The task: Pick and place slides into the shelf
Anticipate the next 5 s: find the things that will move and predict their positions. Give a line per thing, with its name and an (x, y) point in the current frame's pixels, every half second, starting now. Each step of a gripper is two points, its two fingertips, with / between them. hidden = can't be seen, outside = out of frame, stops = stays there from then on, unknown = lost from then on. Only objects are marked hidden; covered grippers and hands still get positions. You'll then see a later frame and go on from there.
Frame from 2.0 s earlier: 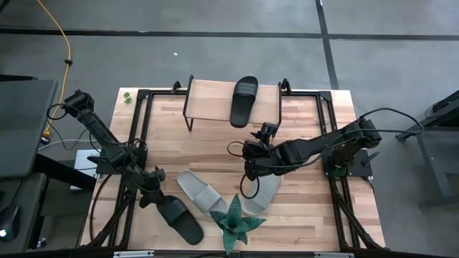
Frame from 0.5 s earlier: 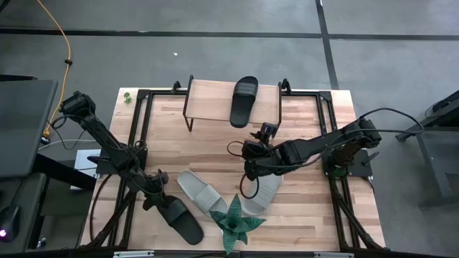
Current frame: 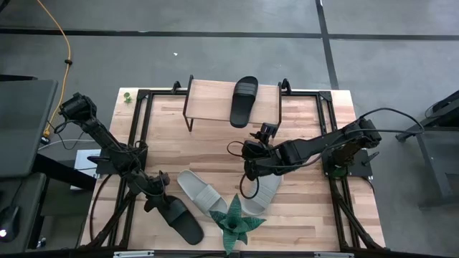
black slide sandal: (179, 220) (179, 220) (179, 220) (180, 221) (181, 221) (181, 222) (182, 222) (185, 221) (189, 227) (190, 232) (188, 208)
robot's left gripper: (170, 205)/(170, 209) (171, 207)/(170, 210) (171, 206)/(171, 210) (172, 209)/(172, 213) (173, 210)/(172, 213) (173, 211)/(173, 211) (173, 212)/(173, 212) (174, 214)/(174, 214) (175, 219)/(175, 219) (175, 227)/(175, 227) (172, 205)/(172, 205)

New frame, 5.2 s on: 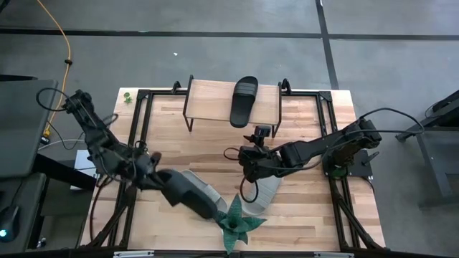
black slide sandal: (186, 194) (183, 175) (181, 162) (181, 161) (181, 161) (182, 163) stops
robot's left gripper: (167, 189)/(167, 189) (159, 165)/(159, 165) (161, 162)/(161, 162) (161, 160)/(161, 160) (161, 161)/(161, 161) (161, 161)/(161, 161) (162, 164)/(162, 164) stops
robot's right gripper: (241, 147)/(244, 137) (238, 150)/(237, 141) (234, 158)/(231, 152) (224, 164)/(219, 162) (219, 169)/(214, 169) (215, 173)/(210, 175) (211, 175)/(206, 177) (211, 174)/(206, 176) (210, 176)/(205, 177) stops

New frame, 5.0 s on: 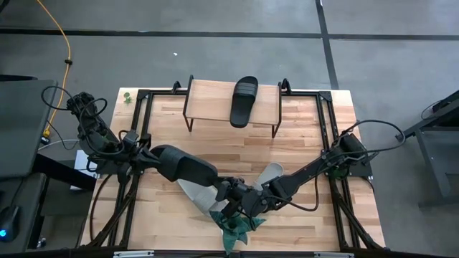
black slide sandal: (184, 165) (187, 157) (193, 141) (204, 123) (224, 111) (243, 103) (251, 102) (259, 101) (265, 99) (269, 97) (269, 100)
robot's left gripper: (163, 164)/(163, 165) (166, 159)/(164, 166) (167, 152)/(165, 164) stops
robot's right gripper: (208, 176)/(207, 176) (210, 172)/(209, 172) (215, 161)/(215, 161) (219, 143)/(219, 142) (233, 127)/(233, 126) (249, 127)/(249, 126) (259, 126)/(259, 126) (264, 125)/(264, 125) (266, 122)/(266, 122) (270, 115)/(270, 114) (271, 118)/(271, 117)

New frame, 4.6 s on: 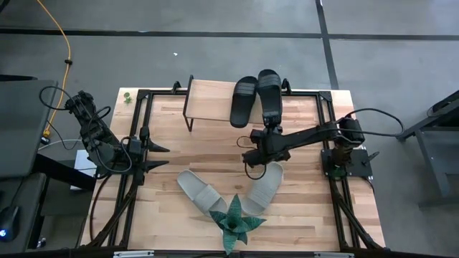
black slide sandal: (270, 97) (269, 101) (268, 102) (267, 106) (266, 107) stops
robot's right gripper: (271, 115)/(271, 114) (271, 119)/(270, 118) (268, 122)/(268, 121) (267, 124)/(266, 123) (265, 126)/(265, 125) (264, 130)/(264, 126) (264, 130)/(263, 123) (259, 130)/(260, 123) (256, 137)/(257, 130) (258, 143)/(258, 140) (259, 136)/(259, 136)

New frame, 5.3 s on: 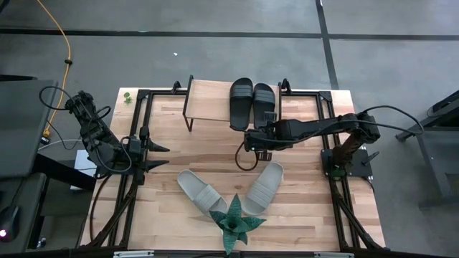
robot's right gripper: (259, 133)/(259, 133) (260, 131)/(260, 131) (260, 130)/(260, 130) (257, 140)/(257, 140) (250, 146)/(250, 146) (251, 148)/(251, 148) (257, 159)/(257, 159) (262, 168)/(262, 168) (260, 179)/(260, 179) (259, 175)/(259, 175) (265, 156)/(265, 156)

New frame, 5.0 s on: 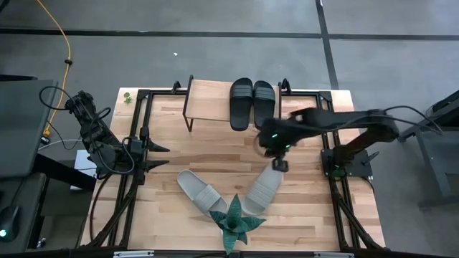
robot's right gripper: (265, 156)/(265, 156) (279, 132)/(279, 132) (277, 129)/(277, 128) (275, 133)/(275, 133) (283, 151)/(283, 151) (279, 160)/(279, 160) (275, 171)/(274, 170) (271, 180)/(271, 179) (268, 185)/(268, 185) (266, 191)/(266, 190) (266, 192)/(264, 188)

